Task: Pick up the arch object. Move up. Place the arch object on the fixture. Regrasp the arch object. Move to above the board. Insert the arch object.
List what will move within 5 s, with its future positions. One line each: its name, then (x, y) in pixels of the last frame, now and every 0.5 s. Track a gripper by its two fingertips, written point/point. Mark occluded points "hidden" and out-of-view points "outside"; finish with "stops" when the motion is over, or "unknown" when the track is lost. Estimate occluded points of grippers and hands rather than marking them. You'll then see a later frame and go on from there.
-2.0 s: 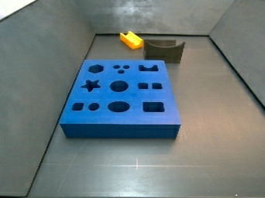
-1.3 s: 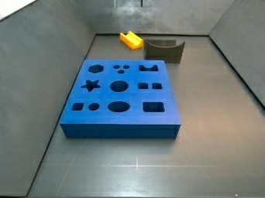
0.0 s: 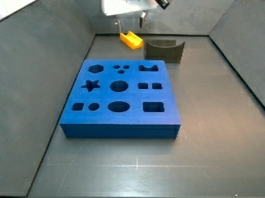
yellow arch block: (131, 40) (131, 40) (132, 40) (134, 40) (133, 39) (133, 38) (133, 29) (134, 22) (135, 15) hidden hidden
gripper: (141, 28)/(122, 32) (140, 33)/(122, 38) (139, 38)/(123, 43) (135, 39)/(128, 42) (134, 39)/(127, 41) (135, 38)/(127, 40) (134, 30)/(126, 32) (135, 22)/(127, 24) (135, 14)/(127, 16) (135, 6)/(127, 8) outside

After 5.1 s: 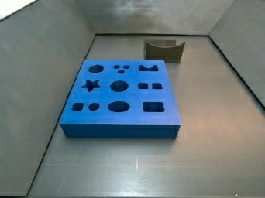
yellow arch block: hidden (150, 1) (156, 1) (160, 1) (159, 1) (161, 2) (163, 4) (161, 19) (160, 33) (162, 44) (162, 44)
gripper: outside outside outside/(148, 1) (165, 3)/(152, 4) (166, 2)/(153, 2) (169, 2)/(157, 2) (170, 8)/(158, 8) (166, 27)/(154, 26) (164, 40)/(154, 40) (172, 45)/(149, 44) (175, 32)/(151, 31)

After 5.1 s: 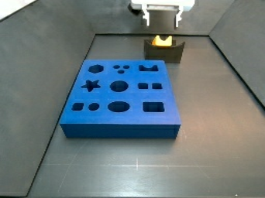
gripper: (176, 29)/(151, 28) (181, 16)/(154, 14) (188, 1)/outside (189, 3)/outside (188, 2)/outside outside outside outside (179, 11)/(152, 10) (177, 26)/(151, 26) (175, 37)/(151, 37)

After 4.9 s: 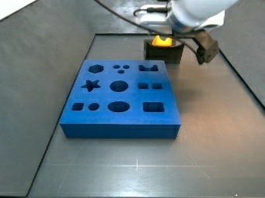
yellow arch block: (162, 44) (161, 44) (161, 34) (163, 17) (163, 4) hidden hidden hidden hidden (132, 1) (134, 1)
gripper: (176, 35)/(151, 35) (174, 44)/(151, 44) (168, 36)/(157, 35) (170, 19)/(158, 18) (173, 0)/outside outside outside outside outside outside outside

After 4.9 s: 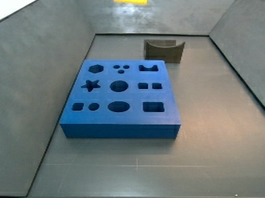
yellow arch block: (131, 1) (142, 2) (145, 7) (146, 13) (147, 18) (151, 24) (151, 32) (151, 40) (151, 45) (151, 48) (150, 50)
gripper: outside outside outside (157, 1)/(138, 1) (158, 8)/(140, 9) (160, 15)/(144, 16) (160, 26)/(144, 27) (159, 36)/(144, 37) (159, 41)/(144, 42) (159, 45)/(144, 46) (159, 45)/(145, 46)

